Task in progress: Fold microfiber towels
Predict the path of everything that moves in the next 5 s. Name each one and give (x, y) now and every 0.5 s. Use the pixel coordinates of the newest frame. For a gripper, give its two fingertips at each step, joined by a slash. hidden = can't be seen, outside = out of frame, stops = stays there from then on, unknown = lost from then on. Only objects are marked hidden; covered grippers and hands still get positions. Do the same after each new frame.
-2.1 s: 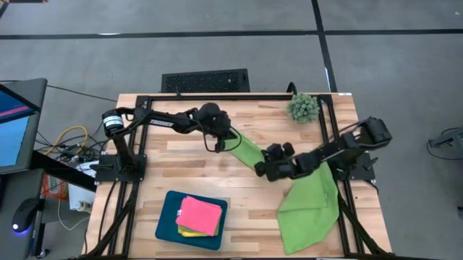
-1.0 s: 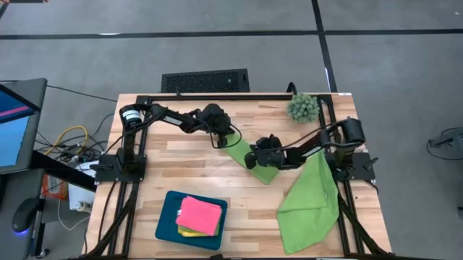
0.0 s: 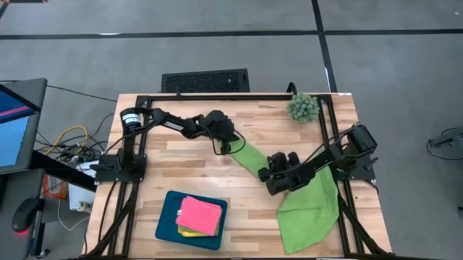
robot's left gripper: (239, 138)/(239, 138) (239, 133)/(239, 133) (230, 147)/(230, 147) (227, 146)/(227, 146) (227, 147)/(227, 147) (227, 141)/(227, 141) (236, 148)/(236, 148) (243, 140)/(243, 140) (238, 142)/(238, 142) (233, 139)/(233, 139) (229, 134)/(229, 134)
robot's right gripper: (268, 157)/(269, 157) (266, 153)/(267, 153) (258, 166)/(259, 166) (248, 162)/(248, 162) (245, 164)/(245, 164) (253, 175)/(253, 175) (260, 182)/(260, 182) (260, 182)/(261, 181) (261, 166)/(261, 166) (268, 159)/(268, 159) (267, 149)/(267, 149)

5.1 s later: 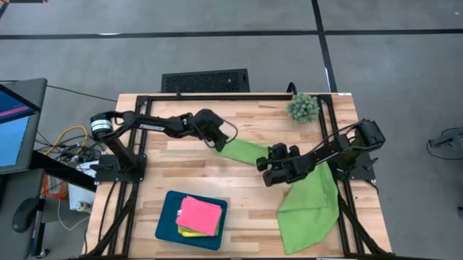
robot's left gripper: (228, 137)/(228, 137) (213, 146)/(213, 146) (220, 152)/(220, 152) (223, 140)/(223, 140) (220, 142)/(220, 142) (231, 134)/(231, 134) (239, 154)/(239, 154) (240, 157)/(240, 157) stops
robot's right gripper: (268, 147)/(268, 147) (271, 148)/(271, 148) (266, 142)/(267, 142) (272, 160)/(272, 160) (277, 159)/(278, 158) (281, 156)/(282, 156) (272, 158)/(279, 159) (271, 161)/(276, 161) (269, 161)/(275, 162) (266, 164)/(275, 166) (266, 161)/(274, 162)

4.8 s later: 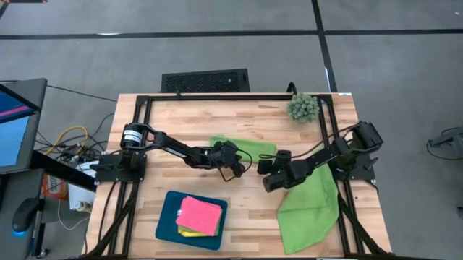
folded green microfiber towel: (242, 150) (243, 151) (243, 151) (239, 150) (229, 147) (226, 147) (224, 148) stops
robot's left gripper: (241, 157)/(241, 157) (242, 159)/(242, 159) (235, 153)/(235, 153) (226, 147)/(226, 147) (203, 135)/(203, 135) (191, 139)/(191, 139) (191, 140)/(191, 140) (191, 140)/(191, 140) (193, 150)/(193, 150) (199, 150)/(203, 150) (202, 152)/(208, 151)
robot's right gripper: (266, 161)/(276, 162) (269, 162)/(272, 162) (271, 161)/(271, 162) (259, 157)/(260, 157) (236, 147)/(236, 147) (218, 148)/(219, 147) (216, 153)/(217, 152) (210, 149)/(217, 144) (221, 150)/(229, 144) (228, 150)/(235, 143) (233, 142)/(241, 135)

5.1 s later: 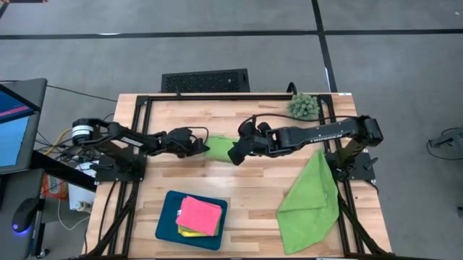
robot's left gripper: (204, 151)/(210, 149) (205, 148)/(210, 147) (207, 147)/(208, 147) (220, 142)/(220, 142) (216, 146)/(216, 146) (213, 144)/(213, 144) (214, 144)/(216, 144) (213, 148)/(219, 149) (212, 148)/(218, 150) (206, 142)/(211, 143) (220, 142)/(222, 144)
robot's right gripper: (233, 143)/(241, 136) (236, 144)/(243, 137) (238, 144)/(244, 139) (239, 146)/(245, 141) (242, 147)/(247, 142) (242, 146)/(247, 141) (234, 152)/(240, 146) (231, 156)/(235, 150) (230, 157)/(233, 154) (231, 158)/(234, 155) (227, 155)/(230, 153)

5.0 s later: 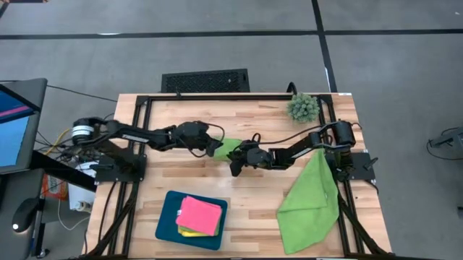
robot's left gripper: (220, 142)/(222, 144) (221, 146)/(221, 146) (218, 144)/(218, 144) (218, 140)/(218, 140) (217, 144)/(217, 144) (212, 150)/(212, 150) (213, 148)/(213, 148) (217, 133)/(217, 133) (219, 137)/(219, 137) stops
robot's right gripper: (227, 155)/(230, 153) (231, 152)/(233, 149) (226, 147)/(228, 145) (229, 156)/(231, 154) (228, 154)/(230, 152) (225, 152)/(226, 150) (232, 147)/(234, 145) (229, 140)/(231, 138) (238, 143)/(240, 142) (235, 152)/(243, 153) (227, 145)/(234, 145)

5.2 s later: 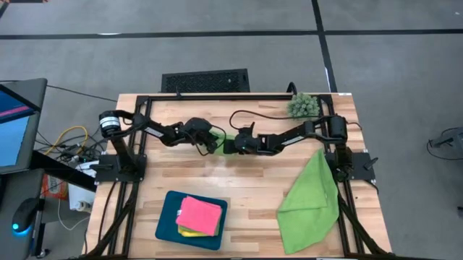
folded green microfiber towel: (224, 144) (217, 149) (193, 157) (166, 186) (190, 214) (193, 215) stops
robot's left gripper: (218, 138)/(218, 138) (207, 132)/(207, 132) (181, 123)/(181, 123) (169, 130)/(169, 130) (169, 138)/(169, 138) (169, 144)/(169, 144) stops
robot's right gripper: (229, 145)/(231, 145) (224, 148)/(225, 148) (201, 154)/(202, 154) (171, 186)/(172, 186) (193, 213)/(194, 213) (201, 215)/(204, 215) (206, 216)/(214, 213) (200, 208)/(207, 203) (190, 212)/(193, 208) (189, 215)/(191, 212) (181, 212)/(183, 209)

